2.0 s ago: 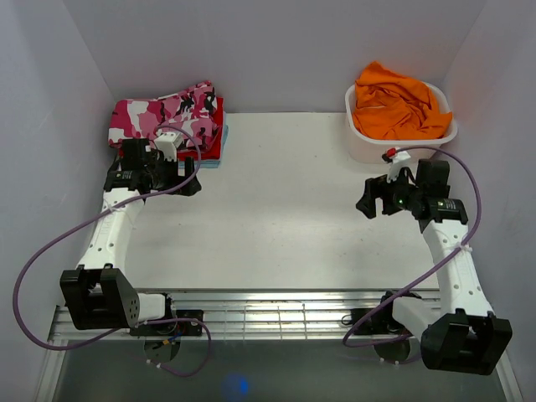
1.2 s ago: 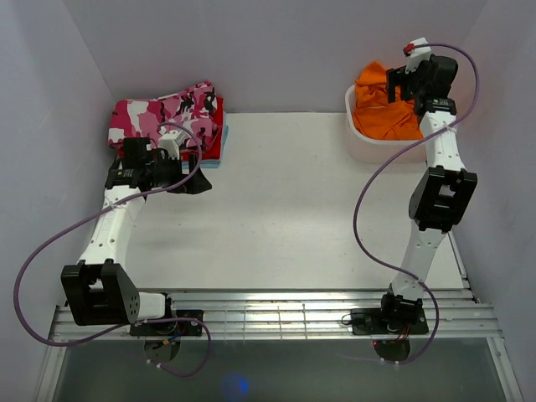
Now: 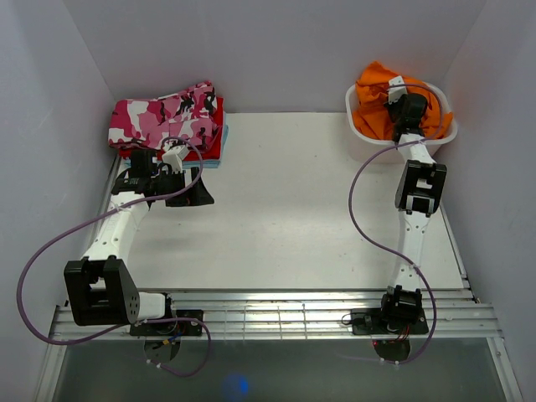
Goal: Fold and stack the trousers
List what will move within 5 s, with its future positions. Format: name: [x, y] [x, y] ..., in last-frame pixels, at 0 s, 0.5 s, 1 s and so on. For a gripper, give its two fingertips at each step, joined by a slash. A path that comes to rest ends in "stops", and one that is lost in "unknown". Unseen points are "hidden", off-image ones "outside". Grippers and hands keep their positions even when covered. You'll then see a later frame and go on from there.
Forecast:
orange trousers: [397, 104] [394, 94] [384, 122] [375, 151] [338, 188] [299, 227] [293, 233] [277, 232] [248, 230] [240, 228] [240, 228]
robot's left gripper: [193, 201]/[213, 201] [194, 200]/[214, 200] [192, 194]/[212, 195] [188, 192]/[209, 194] [183, 189]/[206, 192] [172, 193]/[190, 193] [225, 219]/[243, 231] [244, 218]/[262, 230] [190, 205]/[190, 205] [152, 220]/[158, 219] [148, 203]/[161, 202]
robot's right gripper: [396, 105]/[397, 105] [429, 52]/[431, 52] outside [415, 5]/[417, 4] [258, 182]/[259, 181] [233, 181]/[245, 167] [347, 204]/[362, 196] [351, 224]/[364, 217] [353, 229]/[365, 223] [359, 233]/[374, 220] [350, 209]/[363, 201]

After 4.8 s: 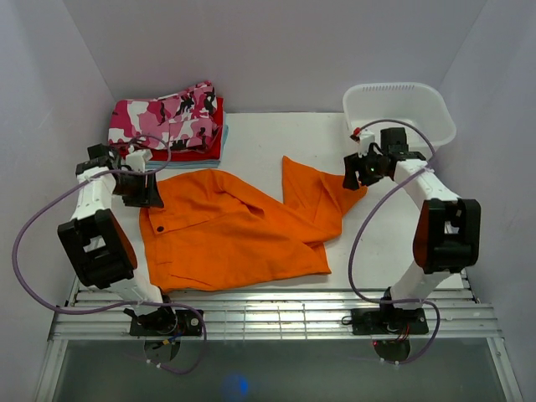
orange trousers: [240, 228] [240, 228] [240, 227] [240, 224] [240, 223] [240, 224] [245, 224] [257, 224] [260, 224] [258, 225] [255, 226]
robot's left gripper: [151, 205]/[163, 205] [157, 232]/[170, 230] [155, 233]/[166, 231] [155, 233]/[165, 232] [155, 233]/[166, 231] [155, 233]/[166, 230] [157, 233]/[162, 232] [155, 234]/[159, 232] [153, 234]/[156, 233] [151, 234]/[153, 233] [144, 236]/[146, 235]
robot's right gripper: [343, 187]/[357, 181] [328, 187]/[331, 186] [351, 168]/[352, 167] [309, 116]/[310, 116] [291, 141]/[306, 133] [321, 171]/[333, 165] [324, 185]/[324, 184] [405, 204]/[406, 203] [407, 204]/[420, 193] [400, 196]/[405, 179] [391, 197]/[392, 186]

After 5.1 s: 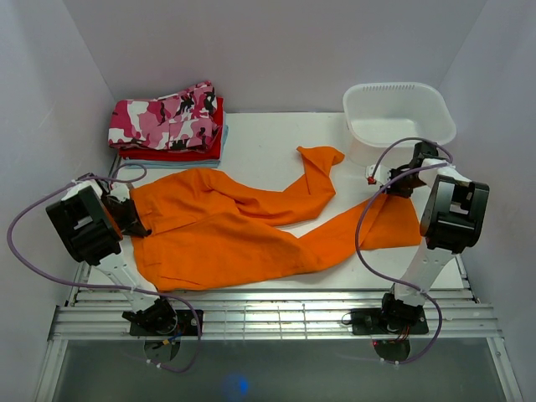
robot's left gripper: [144, 236]/[145, 235] [139, 235]/[140, 235] [125, 228]/[127, 227] [105, 218]/[122, 215] [138, 271]/[148, 270] [126, 273]/[128, 273] [111, 251]/[119, 252] [140, 241]/[146, 241] [134, 256]/[138, 256] [128, 232]/[139, 235] [206, 163]/[219, 167]
robot's right gripper: [390, 194]/[391, 188] [407, 159]/[407, 159] [414, 258]/[414, 258] [434, 231]/[438, 208] [396, 219]/[402, 208] [400, 232]/[408, 223] [410, 247]/[417, 234] [398, 238]/[404, 230] [408, 242]/[408, 241] [414, 221]/[424, 205] [371, 188]/[386, 177]

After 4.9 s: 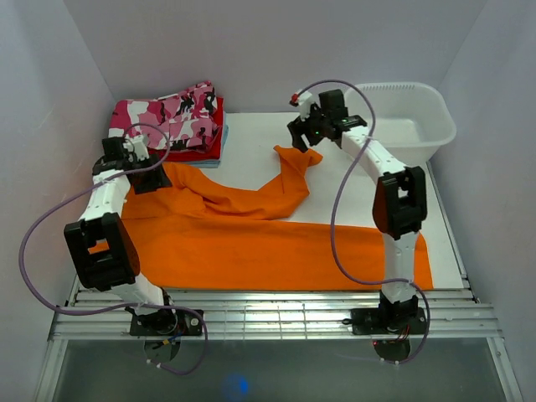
orange trousers: [250, 234] [250, 234] [252, 229] [252, 230] [253, 233] [253, 235] [253, 235] [253, 235] [253, 235] [256, 234] [265, 230]
robot's left gripper: [158, 188]/[173, 184] [144, 217]/[159, 213] [139, 228]/[148, 224] [138, 228]/[144, 226] [138, 228]/[144, 226] [138, 228]/[144, 226] [139, 228]/[144, 225] [134, 216]/[149, 214] [178, 207]/[188, 211] [244, 177]/[248, 179] [262, 179]/[264, 180]
robot's right gripper: [294, 145]/[308, 133] [273, 157]/[277, 153] [325, 136]/[326, 136] [406, 175]/[407, 175] [413, 176]/[414, 176] [426, 184]/[428, 184] [414, 187]/[425, 190] [401, 197]/[428, 193] [392, 227]/[405, 223] [389, 211]/[394, 211] [398, 214]/[402, 214]

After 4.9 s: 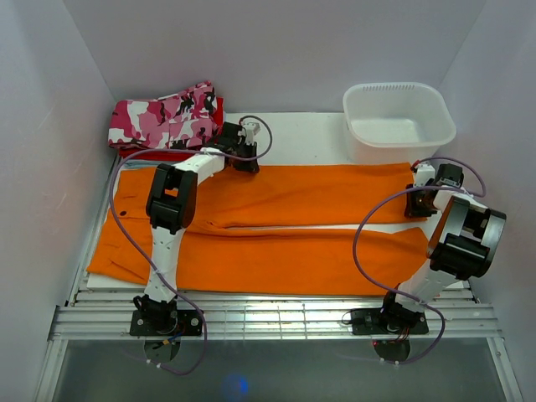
robot's left gripper: [255, 170]/[257, 170] [247, 171]/[257, 172] [236, 196]/[246, 201] [226, 233]/[233, 238] [223, 226]/[232, 230] [212, 194]/[225, 198] [162, 184]/[175, 184] [131, 166]/[142, 165] [137, 182]/[145, 186] [142, 192]/[144, 194] [144, 193]/[149, 198]
robot's right gripper: [406, 215]/[410, 215] [410, 217]/[423, 214] [411, 230]/[424, 226] [412, 234]/[413, 234] [431, 226]/[432, 226] [428, 224]/[443, 220] [408, 258]/[414, 254] [392, 182]/[400, 177] [374, 195]/[380, 190] [384, 225]/[388, 219] [399, 194]/[411, 182]

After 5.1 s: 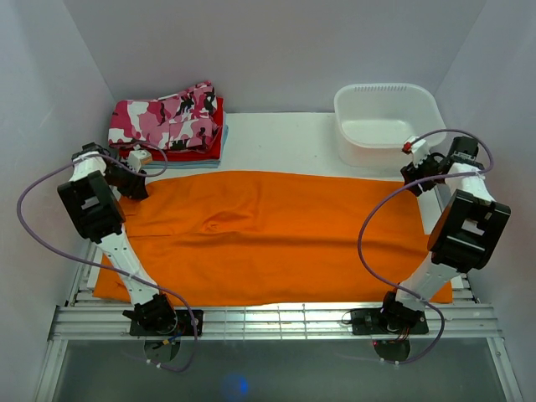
robot's left gripper: [145, 193]/[149, 197] [143, 188]/[150, 192] [142, 187]/[150, 192] [137, 189]/[146, 193] [136, 189]/[145, 193] [130, 191]/[140, 194] [115, 184]/[125, 187] [124, 184]/[135, 189] [129, 185]/[138, 191] [129, 191]/[135, 194] [131, 181]/[133, 182]
robot's right gripper: [404, 187]/[416, 175] [416, 175]/[434, 175] [409, 175]/[424, 178] [405, 180]/[420, 182] [407, 184]/[416, 185] [406, 191]/[406, 191] [415, 185]/[415, 185] [417, 184]/[417, 184] [418, 184]/[418, 184] [418, 184]/[418, 184] [430, 168]/[431, 168]

